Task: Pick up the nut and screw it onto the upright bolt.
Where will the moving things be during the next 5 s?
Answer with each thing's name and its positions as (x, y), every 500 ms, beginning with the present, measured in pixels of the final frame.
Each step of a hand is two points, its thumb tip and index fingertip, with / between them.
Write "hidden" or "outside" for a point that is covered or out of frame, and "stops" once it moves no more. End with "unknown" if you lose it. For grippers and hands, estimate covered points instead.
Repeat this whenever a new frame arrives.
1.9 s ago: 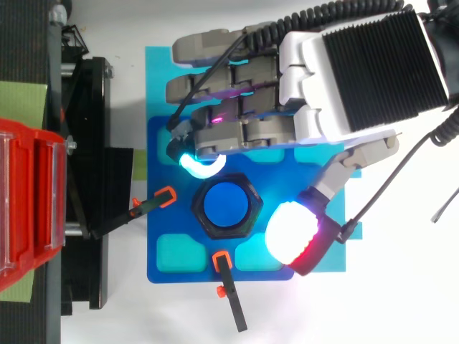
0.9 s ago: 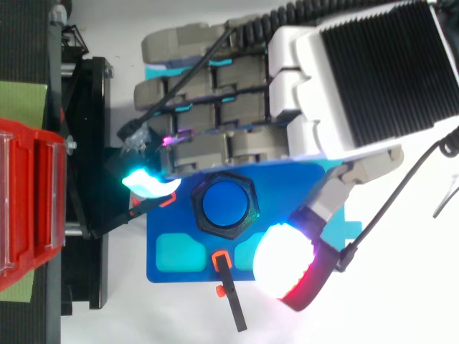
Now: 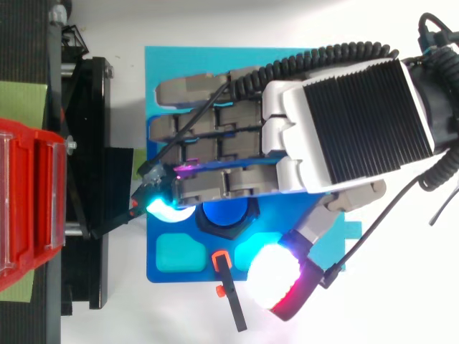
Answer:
five-fingered robot hand: (268, 284)/(171, 209) (277, 248)/(183, 176) (286, 212)/(195, 143) (288, 206)/(195, 137) (279, 244)/(178, 173) (278, 251)/(187, 181) (282, 225)/(212, 156) (290, 196)/(218, 126) (286, 227)/(201, 155) (282, 258)/(183, 185) (278, 281)/(170, 207)

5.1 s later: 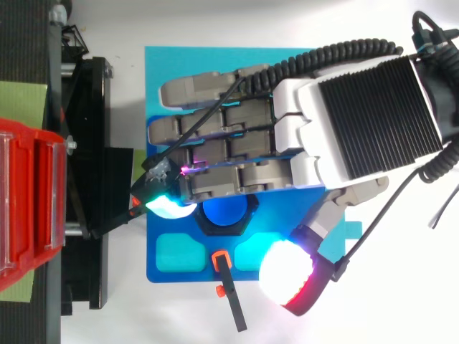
five-fingered robot hand: (278, 280)/(171, 206) (283, 250)/(186, 180) (288, 219)/(218, 151) (296, 198)/(208, 123) (288, 215)/(176, 136) (277, 261)/(170, 181) (283, 258)/(181, 184) (290, 237)/(199, 163) (291, 226)/(207, 151) (279, 248)/(181, 175) (266, 271)/(155, 199)

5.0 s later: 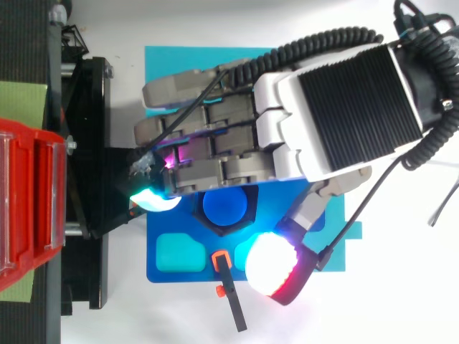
five-fingered robot hand: (266, 271)/(155, 199) (265, 273)/(165, 204) (271, 253)/(182, 183) (280, 225)/(187, 155) (288, 208)/(173, 139) (273, 258)/(156, 187) (267, 277)/(157, 205) (271, 264)/(170, 192) (274, 251)/(184, 179) (283, 225)/(193, 155) (289, 218)/(184, 151)

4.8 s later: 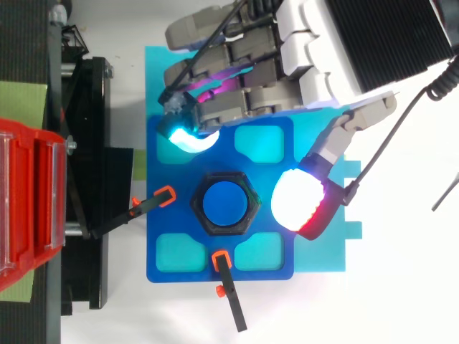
five-fingered robot hand: (291, 207)/(194, 140) (287, 235)/(171, 169) (286, 236)/(183, 167) (285, 237)/(196, 166) (288, 228)/(195, 157) (294, 212)/(184, 144) (285, 225)/(174, 161) (267, 258)/(163, 196) (261, 271)/(164, 211) (265, 263)/(170, 205) (270, 246)/(180, 187)

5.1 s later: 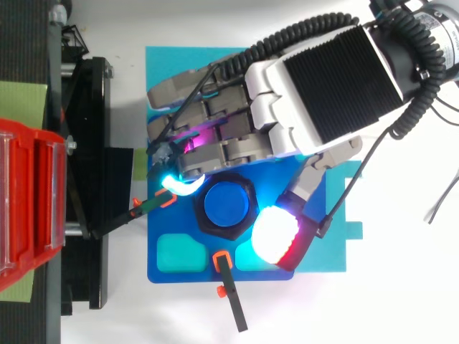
five-fingered robot hand: (270, 242)/(183, 183) (276, 218)/(199, 160) (285, 196)/(215, 140) (298, 210)/(171, 150) (288, 255)/(165, 193) (285, 269)/(169, 205) (285, 263)/(171, 197) (285, 256)/(177, 191) (285, 250)/(183, 184) (286, 243)/(189, 178) (292, 236)/(196, 170)

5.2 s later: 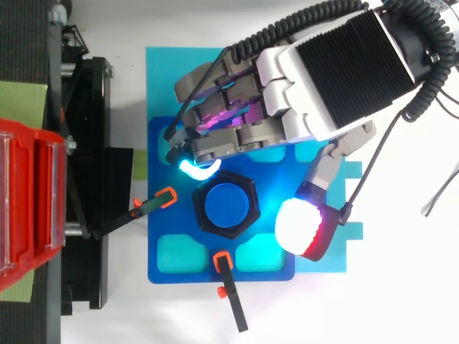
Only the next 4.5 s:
five-fingered robot hand: (294, 233)/(199, 167) (297, 224)/(208, 161) (302, 223)/(196, 162) (307, 222)/(184, 163) (293, 252)/(175, 192) (294, 257)/(174, 199) (296, 251)/(176, 194) (301, 235)/(188, 178) (306, 221)/(205, 163) (307, 217)/(217, 157)

